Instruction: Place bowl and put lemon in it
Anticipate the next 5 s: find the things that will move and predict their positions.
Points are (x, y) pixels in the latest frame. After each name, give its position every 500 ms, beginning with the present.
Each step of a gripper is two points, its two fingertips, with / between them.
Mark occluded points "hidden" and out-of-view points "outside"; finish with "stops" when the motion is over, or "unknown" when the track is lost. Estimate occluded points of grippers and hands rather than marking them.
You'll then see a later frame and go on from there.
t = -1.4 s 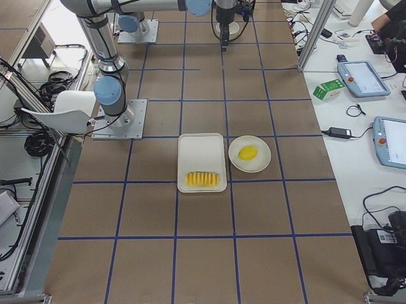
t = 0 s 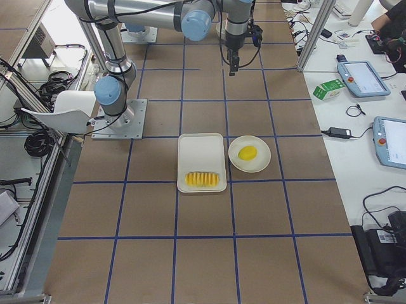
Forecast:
white bowl: (228, 30) (228, 30) (228, 30) (230, 31) (231, 34) (229, 46) (228, 57) (228, 59) stops
yellow lemon: (248, 153) (248, 153) (248, 153) (248, 153) (248, 152) (250, 150) (250, 141) (246, 100) (242, 68) (237, 61) (232, 54)
right gripper: (232, 76)/(232, 68) (241, 110)/(241, 101) (248, 136)/(248, 127) (250, 149)/(250, 138) (253, 160)/(251, 148) (253, 157)/(252, 146) (253, 147)/(251, 137) (248, 105)/(246, 97) (242, 72)/(242, 65) (236, 65)/(236, 59) (230, 58)/(231, 52)
left gripper: outside outside (229, 28)/(229, 24) (229, 28)/(229, 24) (229, 29)/(229, 26) (227, 42)/(227, 38) (225, 53)/(225, 49) outside outside outside outside

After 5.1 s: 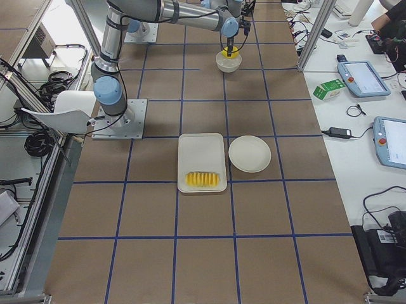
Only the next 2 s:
yellow lemon: (230, 53) (229, 56) (228, 60) stops
right gripper: (229, 56)/(230, 51) (228, 60)/(229, 55) (228, 63)/(228, 58) (228, 54)/(228, 49) (228, 48)/(228, 43)

